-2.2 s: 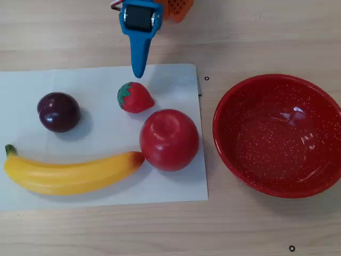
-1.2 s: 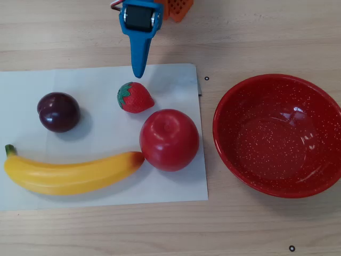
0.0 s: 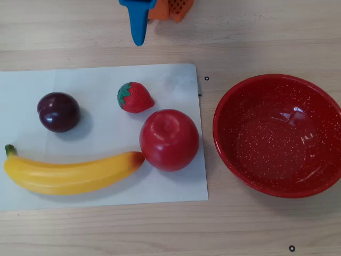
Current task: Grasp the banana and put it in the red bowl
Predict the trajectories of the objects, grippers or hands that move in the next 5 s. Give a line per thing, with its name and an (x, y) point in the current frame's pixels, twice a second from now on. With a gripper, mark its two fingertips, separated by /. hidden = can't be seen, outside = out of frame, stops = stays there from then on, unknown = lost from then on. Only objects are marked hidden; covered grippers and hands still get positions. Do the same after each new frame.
yellow banana: (72, 175) (72, 175) (72, 175) (72, 175) (72, 175) (72, 175) (72, 175) (72, 172) (72, 165) (73, 149) (73, 124)
blue gripper: (139, 45)/(139, 42) (122, 51)/(123, 48) (88, 80)/(91, 76) (64, 128)/(72, 109) (55, 178)/(68, 134) (50, 215)/(66, 152) (53, 223)/(66, 154) (60, 213)/(69, 152) (68, 194)/(71, 151) (71, 175)/(73, 137) (67, 153)/(74, 112)

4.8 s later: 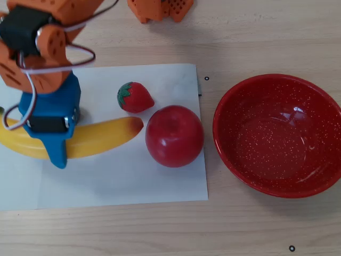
yellow banana: (67, 139) (85, 95) (152, 76) (226, 62) (269, 71) (269, 106) (295, 126) (292, 125) stops
blue gripper: (61, 167)/(68, 126) (80, 125)/(86, 82) (160, 102)/(152, 63) (249, 81)/(225, 48) (300, 86)/(270, 58) (292, 118)/(266, 91) (282, 124)/(258, 98) (222, 53)/(219, 49) (176, 21)/(176, 17) (164, 51)/(164, 31) (161, 75)/(161, 52)

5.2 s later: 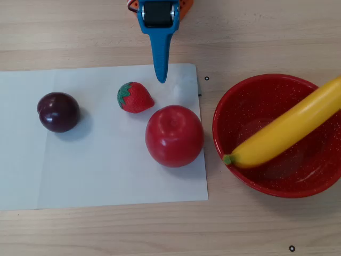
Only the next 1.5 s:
blue gripper: (162, 82)/(161, 60) (159, 81)/(159, 65) (161, 78)/(160, 74) (164, 78)/(163, 74)

